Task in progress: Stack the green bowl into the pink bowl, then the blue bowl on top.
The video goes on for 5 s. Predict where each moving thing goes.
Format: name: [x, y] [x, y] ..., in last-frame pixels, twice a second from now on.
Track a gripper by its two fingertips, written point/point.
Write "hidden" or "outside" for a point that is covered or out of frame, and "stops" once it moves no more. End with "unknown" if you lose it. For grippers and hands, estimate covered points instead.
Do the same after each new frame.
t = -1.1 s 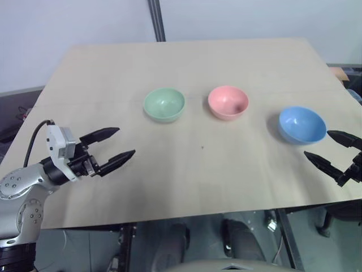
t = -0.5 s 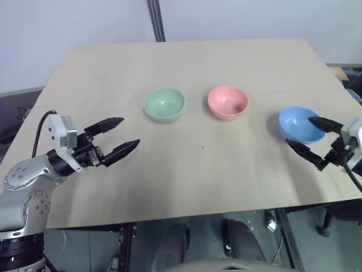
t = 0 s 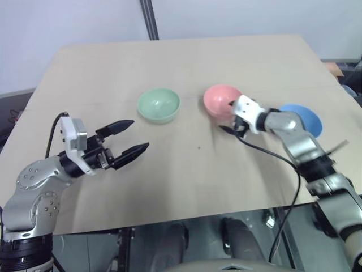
pink bowl: [223, 101] [224, 105] [199, 143] [198, 143] [199, 142] [198, 146] stops
green bowl: [159, 105] [159, 105] [159, 105] [160, 104] [162, 103] [166, 97] [178, 113] [189, 129] [198, 142] stops
blue bowl: [298, 122] [298, 122] [296, 121] [298, 122] [300, 122] [299, 121] [298, 121] [298, 122] [299, 121] [281, 114] [213, 125]
left gripper: [135, 121]/[149, 143] [129, 128]/[145, 150] [126, 122]/[144, 143] [143, 116]/[155, 136] [159, 109]/[163, 126] [161, 108]/[162, 114] [169, 109]/[170, 122] [176, 110]/[177, 130] [180, 113]/[181, 138] [169, 119]/[174, 141] [156, 119]/[165, 137]
right gripper: [228, 104]/[218, 126] [222, 117]/[216, 124] [197, 156]/[199, 169] [216, 136]/[210, 155] [238, 120]/[224, 140] [249, 121]/[232, 142] [263, 121]/[246, 139] [277, 121]/[260, 136] [288, 122]/[273, 132] [271, 122]/[261, 128] [211, 129]/[204, 148]

